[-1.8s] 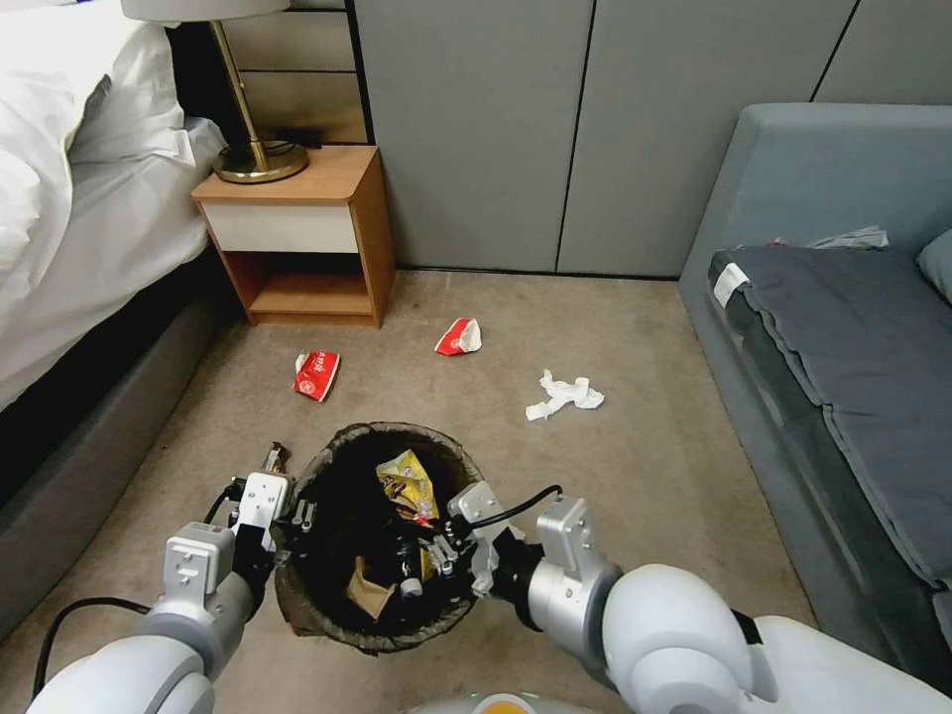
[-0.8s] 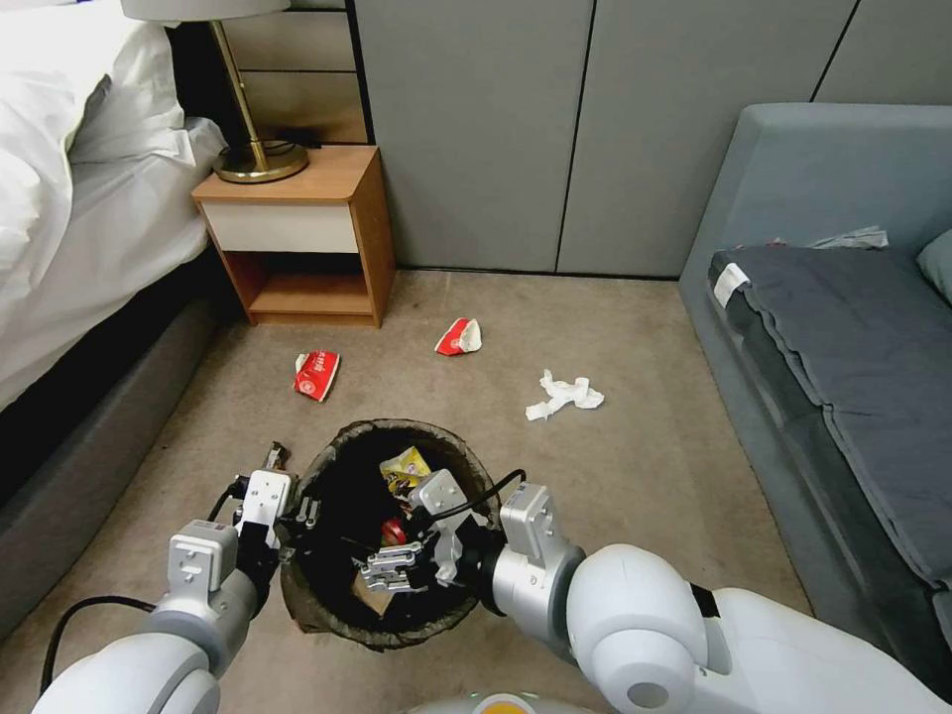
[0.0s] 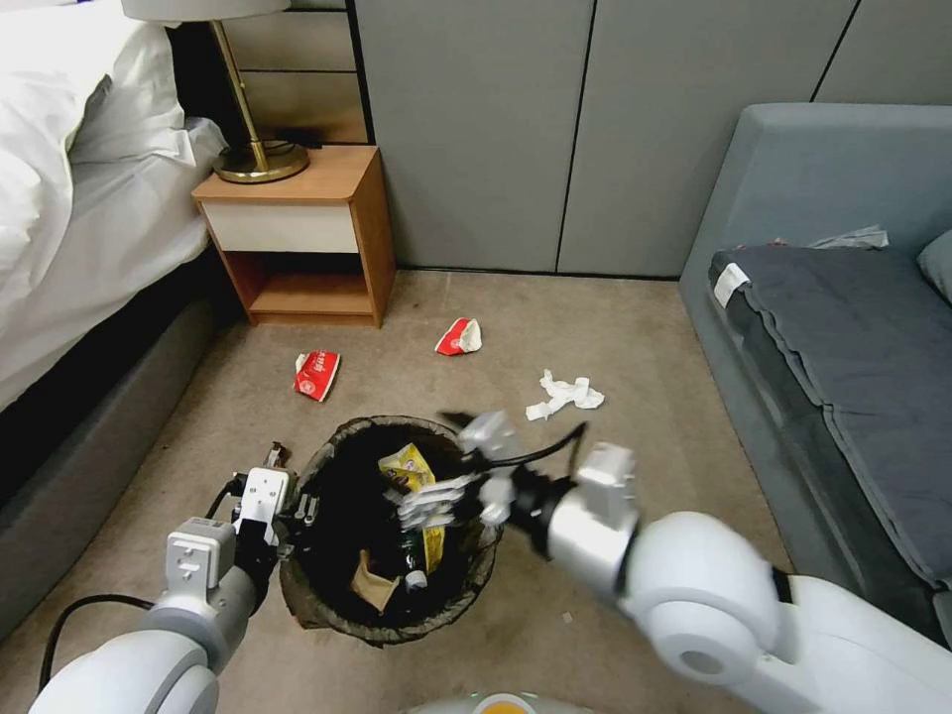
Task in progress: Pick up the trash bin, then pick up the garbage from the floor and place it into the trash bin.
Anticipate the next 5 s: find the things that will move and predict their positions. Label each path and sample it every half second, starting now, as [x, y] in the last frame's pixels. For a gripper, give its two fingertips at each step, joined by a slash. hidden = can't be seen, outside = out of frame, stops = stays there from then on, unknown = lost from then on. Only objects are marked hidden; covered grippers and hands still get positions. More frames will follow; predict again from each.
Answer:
crumpled white tissue: [565, 396] [565, 396] [565, 396] [565, 396] [565, 402] [567, 419] [572, 447] [578, 476] [582, 501] [585, 516] [585, 516]
crushed red paper cup: [460, 338] [460, 338] [460, 338] [460, 338] [459, 342] [456, 355] [455, 377] [455, 399] [456, 415] [457, 425] [457, 425]
robot's left gripper: [314, 470]/[317, 471] [300, 466]/[303, 466] [301, 467]/[304, 467] [299, 466]/[302, 467] [296, 467]/[299, 467] [295, 476]/[298, 476] [297, 474]/[300, 474] [298, 475]/[300, 476] [297, 473]/[299, 473] [292, 479]/[294, 479] [287, 489]/[290, 489]
robot's right gripper: [445, 411]/[380, 467] [560, 333]/[491, 370] [695, 417]/[613, 431] [740, 475]/[650, 481] [746, 488]/[654, 494] [732, 502]/[641, 510] [733, 503]/[641, 511] [730, 506]/[640, 514] [729, 506]/[641, 512] [707, 503]/[634, 507] [655, 512]/[596, 512]

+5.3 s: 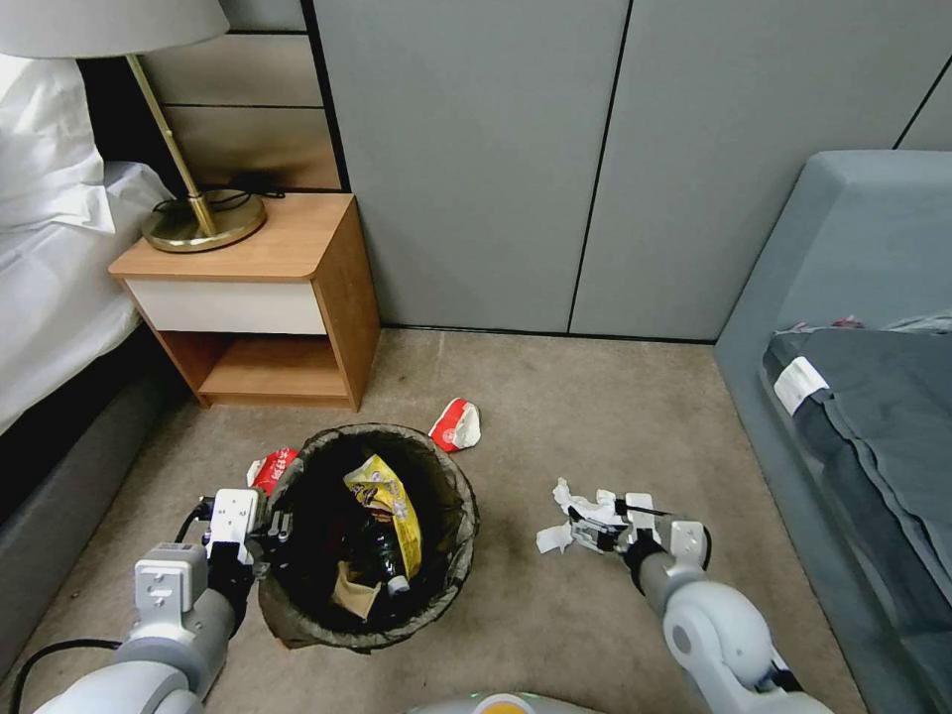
crumpled white tissue: [585, 516] [585, 516] [585, 516] [585, 516] [585, 516] [583, 515] [583, 514] [585, 502] [617, 452] [603, 379] [530, 361]
robot's right gripper: [625, 512]/[570, 508] [618, 495]/[566, 491] [620, 492]/[571, 485] [624, 496]/[576, 488] [629, 508]/[581, 499] [629, 513]/[582, 505] [619, 509]/[594, 505] [610, 504]/[608, 503] [634, 454]/[634, 454] [660, 357]/[660, 357] [534, 339]/[534, 339]

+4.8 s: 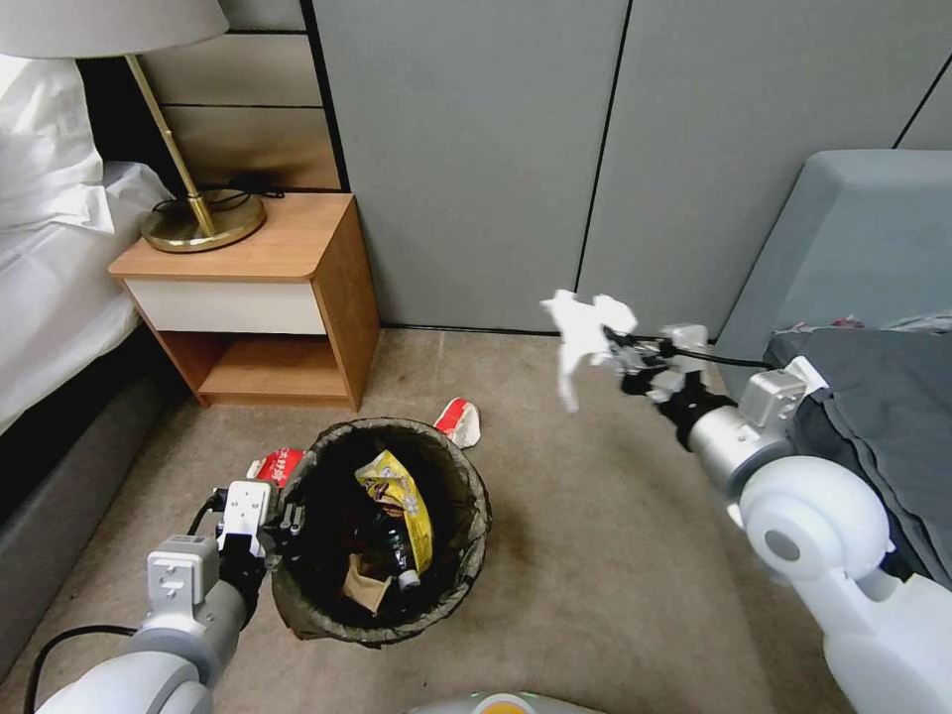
crumpled white tissue: [586, 333] [445, 402] [403, 463] [383, 499] [386, 532] [394, 544] [396, 542] [397, 541] [397, 540] stops
crushed red paper cup: [457, 425] [457, 425] [457, 425] [457, 425] [457, 425] [457, 425] [457, 425] [457, 425] [458, 425] [467, 424] [492, 425]
robot's right gripper: [602, 328]/[601, 328] [471, 385]/[471, 385] [426, 450]/[425, 450] [404, 478]/[401, 481] [415, 467]/[377, 507] [424, 459]/[370, 519] [445, 426]/[388, 485] [520, 368]/[455, 413] [688, 395]/[606, 408] [705, 417]/[622, 425] [732, 441]/[649, 443]

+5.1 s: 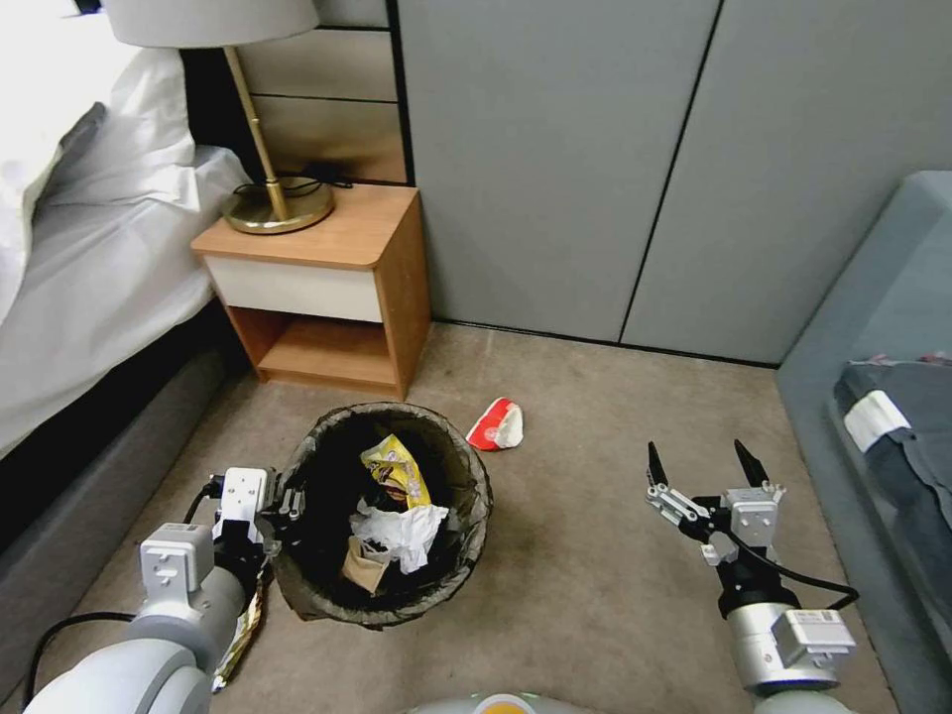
black-lined trash bin: [384, 515] [384, 515] [384, 515] [384, 515] [382, 515] [382, 513] [378, 533] stops
crumpled white tissue: [399, 533] [399, 533] [400, 533] [400, 532] [397, 531] [397, 530] [394, 549] stops
crushed red paper cup: [497, 425] [511, 431] [524, 436] [536, 448] [540, 488] [544, 524] stops
robot's left gripper: [299, 464]/[302, 465] [299, 464]/[302, 464] [299, 464]/[301, 464] [300, 464]/[302, 464] [297, 465]/[300, 465] [297, 465]/[300, 465] [294, 484]/[296, 484] stops
robot's right gripper: [738, 445]/[654, 446] [751, 446]/[665, 445] [751, 451]/[665, 449] [747, 455]/[662, 453] [743, 459]/[658, 457] [733, 458]/[651, 456] [657, 467]/[593, 466] [597, 479]/[545, 473] [593, 499]/[544, 490] [593, 508]/[546, 494] [584, 509]/[542, 494]

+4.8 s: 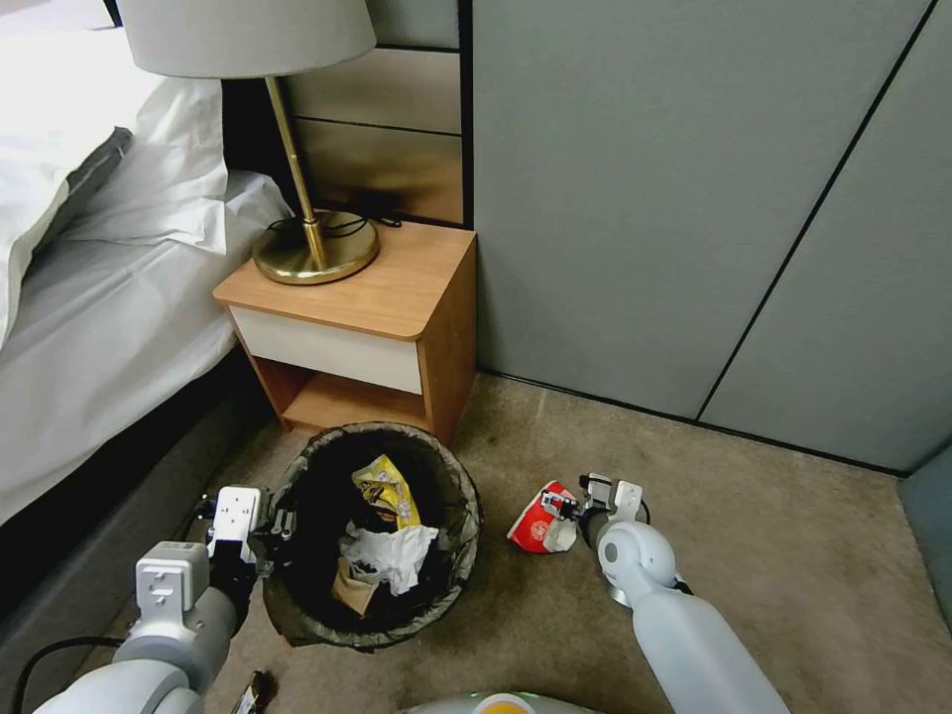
crushed red paper cup: [544, 521] [544, 521] [552, 525] [561, 474] [571, 423] [568, 384] [466, 448] [364, 518] [358, 522] [402, 538] [399, 538]
robot's right gripper: [589, 507]/[544, 492] [576, 512]/[548, 501] [565, 506]/[562, 505] [579, 478]/[578, 478] [620, 381]/[620, 381] [563, 333]/[563, 333] [454, 389]/[454, 389] [361, 452]/[361, 452] [355, 447]/[335, 462] [400, 423]/[347, 464] [540, 368]/[469, 409]

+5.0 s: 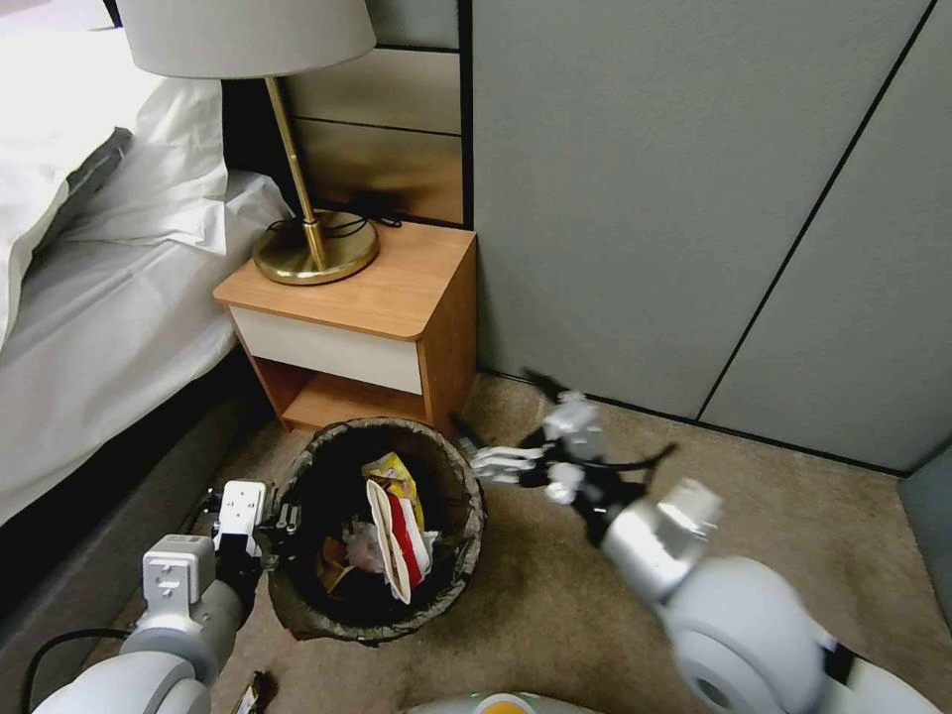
crumpled white tissue: [388, 549] [388, 547] [388, 542] [391, 539] [394, 535] [394, 533] [396, 537] [391, 530] [385, 541] [383, 551] [380, 553]
robot's right gripper: [540, 368]/[469, 409] [691, 369]/[605, 393] [733, 415]/[645, 432] [738, 431]/[650, 441] [736, 434]/[649, 442] [740, 444]/[653, 450] [739, 451]/[653, 455] [717, 461]/[638, 458] [636, 465]/[577, 450] [595, 476]/[545, 457] [591, 479]/[544, 458]

